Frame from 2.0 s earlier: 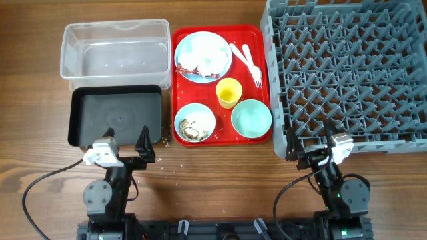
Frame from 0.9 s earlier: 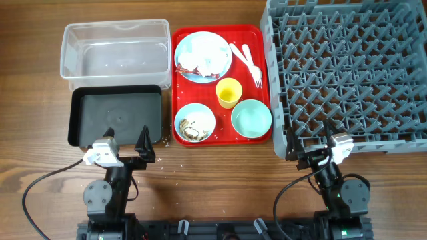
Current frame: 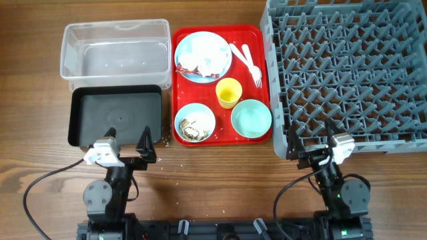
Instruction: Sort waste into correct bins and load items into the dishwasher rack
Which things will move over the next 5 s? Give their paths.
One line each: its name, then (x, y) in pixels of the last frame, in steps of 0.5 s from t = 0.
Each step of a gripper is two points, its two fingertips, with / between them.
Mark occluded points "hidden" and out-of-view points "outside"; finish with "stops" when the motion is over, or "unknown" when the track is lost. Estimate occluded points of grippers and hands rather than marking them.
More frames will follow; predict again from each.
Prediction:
crumpled white napkin: (203, 59) (203, 59) (203, 59) (203, 59) hidden hidden hidden (141, 45) (132, 59) stops
red wrapper: (197, 71) (197, 71) (197, 71) (197, 71) hidden hidden hidden (209, 72) stops
robot's left gripper: (114, 128)/(146, 128) (110, 115)/(146, 120) (128, 39)/(167, 43) (189, 36)/(220, 49) (192, 60)/(219, 69) (204, 70)/(204, 70) (181, 29)/(181, 29) (127, 52)/(144, 48) (155, 36)/(186, 44) (190, 60)/(211, 77) (194, 65)/(210, 78)
robot's right gripper: (291, 127)/(325, 119) (291, 128)/(328, 112) (294, 87)/(334, 71) (285, 87)/(320, 80) (284, 88)/(319, 83) (284, 88)/(319, 83) (284, 90)/(318, 85) stops

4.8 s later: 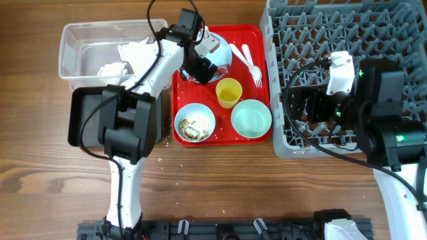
red wrapper: (209, 72) hidden hidden (124, 57) stops
light blue bowl: (195, 123) (195, 123) (195, 123) (195, 123) (195, 123) (195, 123) (186, 119) (164, 110) (142, 100) (137, 94) (134, 83)
rice and food scraps: (194, 127) (194, 127) (194, 127) (194, 127) (194, 127) (194, 127) (184, 124) (159, 116) (135, 108) (126, 109) (131, 112)
robot's left gripper: (191, 62)/(212, 78) (204, 67)/(204, 67) (171, 21)/(171, 21) (135, 50)/(158, 46) (200, 94)/(223, 94) (208, 118)/(222, 120) (213, 123)/(216, 123) (211, 118)/(211, 118) (155, 87)/(155, 87) (136, 85)/(136, 85) (129, 69)/(129, 69)

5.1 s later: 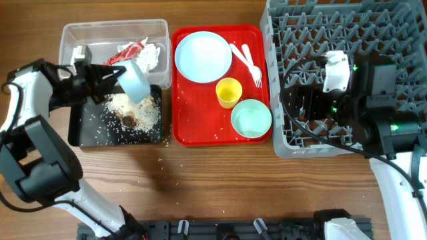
light blue bowl: (133, 81) (133, 84) (132, 87) (162, 95) (193, 107) (201, 112) stops
yellow cup: (229, 93) (229, 93) (229, 93) (229, 93) (229, 93) (229, 93) (229, 92) (232, 82) (233, 56) (234, 58) (239, 55)
robot's left gripper: (125, 69)/(125, 69) (122, 71)/(122, 71) (122, 74)/(122, 74) (157, 78)/(157, 78) (213, 111)/(213, 111) (209, 106)/(221, 108) (216, 84)/(225, 85) (223, 84)/(223, 84) (224, 57)/(224, 57) (225, 58)/(225, 58) (226, 60)/(226, 57)
robot's right gripper: (282, 93)/(316, 89) (282, 93)/(316, 89) (282, 93)/(316, 89) (282, 94)/(316, 90) (282, 94)/(316, 90) (282, 94)/(316, 90) (280, 93)/(313, 91) (278, 86)/(311, 84) (257, 74)/(279, 65) (242, 73)/(250, 59) (237, 67)/(244, 59)

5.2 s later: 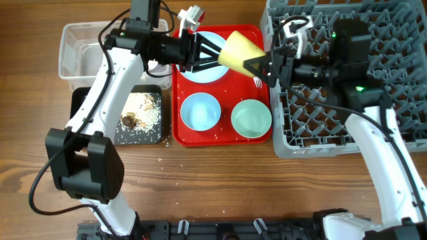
light blue bowl: (201, 112) (201, 112) (201, 112) (201, 111) (201, 111) (201, 110) (259, 53) (306, 7) (311, 10) (297, 22) (287, 38)
yellow cup: (241, 54) (284, 89) (298, 122) (301, 131) (299, 132) stops
robot's left gripper: (225, 60)/(227, 56) (199, 69)/(208, 65) (179, 72)/(190, 68) (173, 71)/(189, 66) (135, 65)/(165, 53) stops
robot's right gripper: (246, 64)/(255, 59) (294, 106)/(314, 114) (299, 123)/(319, 131) (282, 77)/(311, 83) (212, 95)/(231, 93) (217, 104)/(219, 103) (258, 67)/(258, 67) (334, 2)/(334, 2) (321, 12)/(321, 12) (292, 21)/(305, 18) (269, 38)/(286, 31)

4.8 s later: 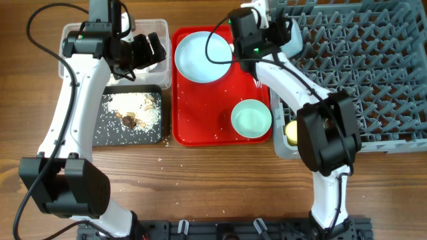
light blue plate: (204, 57) (204, 57) (204, 57) (201, 72) (272, 34) (319, 13) (328, 17) (328, 21) (327, 26) stops
mint green bowl: (251, 119) (251, 119) (251, 119) (251, 119) (251, 119) (251, 119) (251, 119) (251, 119) (251, 119) (242, 120) (229, 123)
robot's right gripper: (275, 27)/(291, 21) (227, 65)/(246, 65) (220, 71)/(231, 75) (228, 81)/(228, 81) (308, 10)/(309, 10) (371, 8)/(372, 8) (342, 22)/(354, 18) (306, 29)/(347, 22) (229, 115)/(250, 115) (211, 129)/(226, 131) (231, 115)/(251, 117)

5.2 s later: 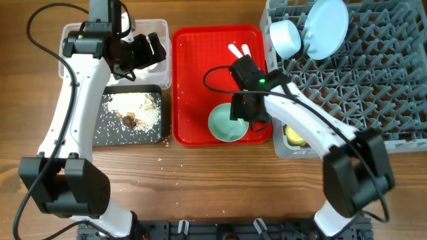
mint green bowl: (228, 123) (231, 114) (323, 52) (326, 49) (312, 59) (298, 83) (295, 87) (293, 90) (292, 93) hidden hidden
white plastic fork: (252, 66) (252, 66) (252, 66) (252, 66) (252, 66) hidden hidden hidden (251, 67) (245, 69) (240, 72)
white plastic spoon: (246, 61) (246, 61) (246, 61) (246, 61) (246, 61) (246, 61) (246, 61) (246, 61) (245, 62) (241, 65) (238, 68)
robot's right gripper: (237, 115)/(256, 117) (251, 116)/(251, 116) (356, 65)/(356, 65) (336, 49)/(336, 49) (322, 61)/(322, 61) (282, 73)/(302, 62) (233, 64)/(256, 54) (234, 50)/(249, 49) (242, 63)/(256, 62) (235, 92)/(247, 92) (222, 85)/(233, 84)

